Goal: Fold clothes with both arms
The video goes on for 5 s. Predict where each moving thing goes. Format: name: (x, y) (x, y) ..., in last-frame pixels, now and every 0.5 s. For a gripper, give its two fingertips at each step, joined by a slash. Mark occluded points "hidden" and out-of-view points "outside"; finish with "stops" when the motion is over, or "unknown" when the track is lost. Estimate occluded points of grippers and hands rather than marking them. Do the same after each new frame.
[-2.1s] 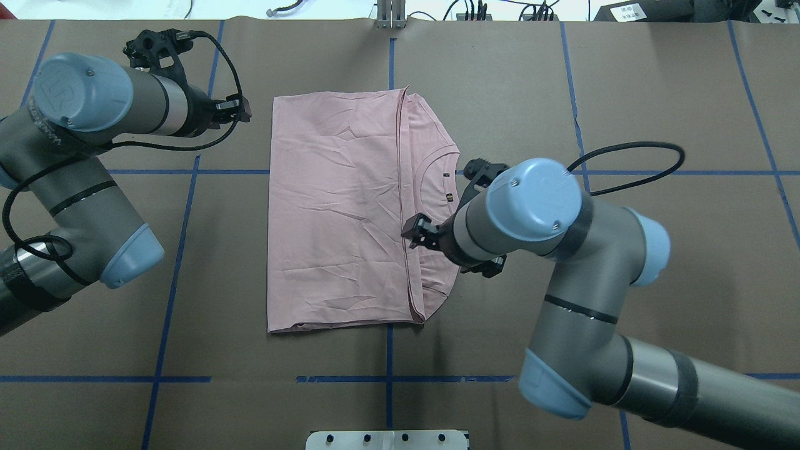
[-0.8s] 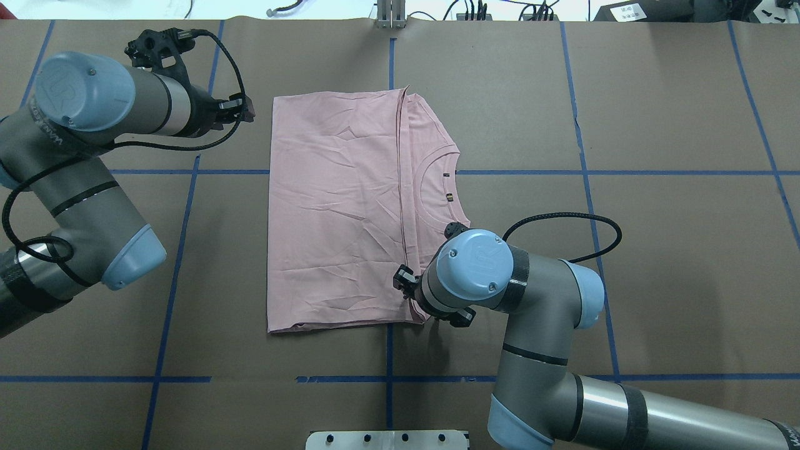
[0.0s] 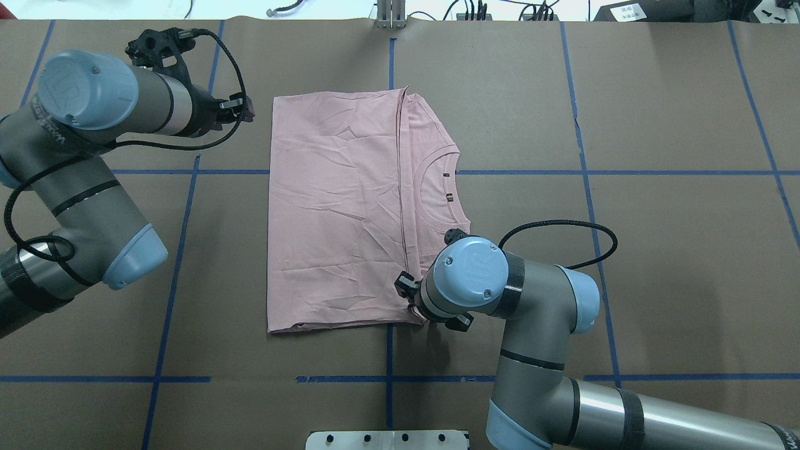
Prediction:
pink shirt: (359, 210) (359, 210) (359, 210) (361, 213) (363, 215) (364, 216) (364, 216) (364, 216) (375, 233) (389, 252) (395, 243)
robot's left gripper: (222, 124)/(250, 116) (222, 124)/(249, 117) (257, 176)/(284, 165) (285, 289)/(313, 269) (277, 331)/(303, 309) (276, 350)/(301, 329) (275, 352)/(295, 336) (285, 347)/(293, 341) (291, 343)/(291, 343) (296, 346)/(297, 345) (299, 316)/(299, 315)
robot's right gripper: (409, 302)/(429, 315) (418, 307)/(419, 308) (420, 302)/(421, 303) (426, 306)/(427, 307) (426, 307)/(428, 308) (425, 307)/(427, 308) (425, 307)/(427, 308) (427, 307)/(428, 308) (432, 307)/(433, 308) (445, 327)/(446, 328) (456, 295)/(457, 296)

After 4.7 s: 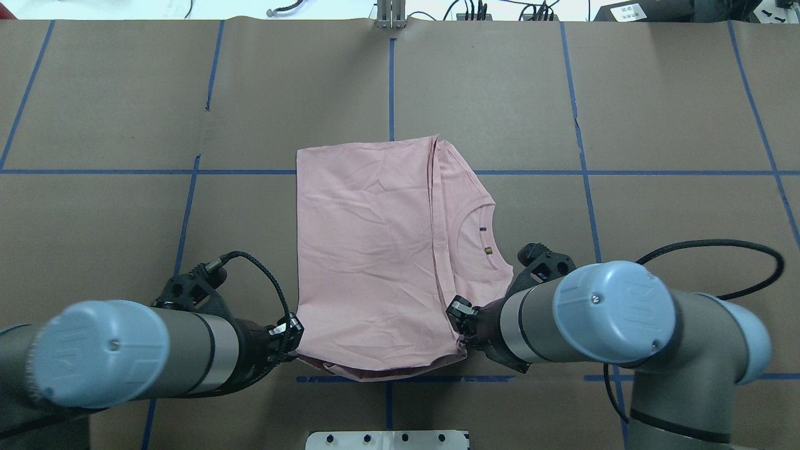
pink shirt: (394, 259) (396, 234) (396, 221) (393, 206) (390, 185) (389, 176) stops
robot's left gripper: (294, 350)/(294, 349) (305, 275)/(305, 275) (297, 212)/(297, 212) (301, 184)/(301, 184) (290, 134)/(291, 134) (265, 104)/(282, 100) (235, 105)/(254, 102) (87, 93)/(106, 96) outside outside outside
robot's right gripper: (457, 334)/(458, 335) (451, 249)/(452, 250) (442, 180)/(443, 181) (430, 165)/(431, 166) (431, 142)/(432, 143) (440, 97)/(461, 113) (503, 64)/(539, 88) (683, 50)/(724, 66) (794, 73)/outside outside outside

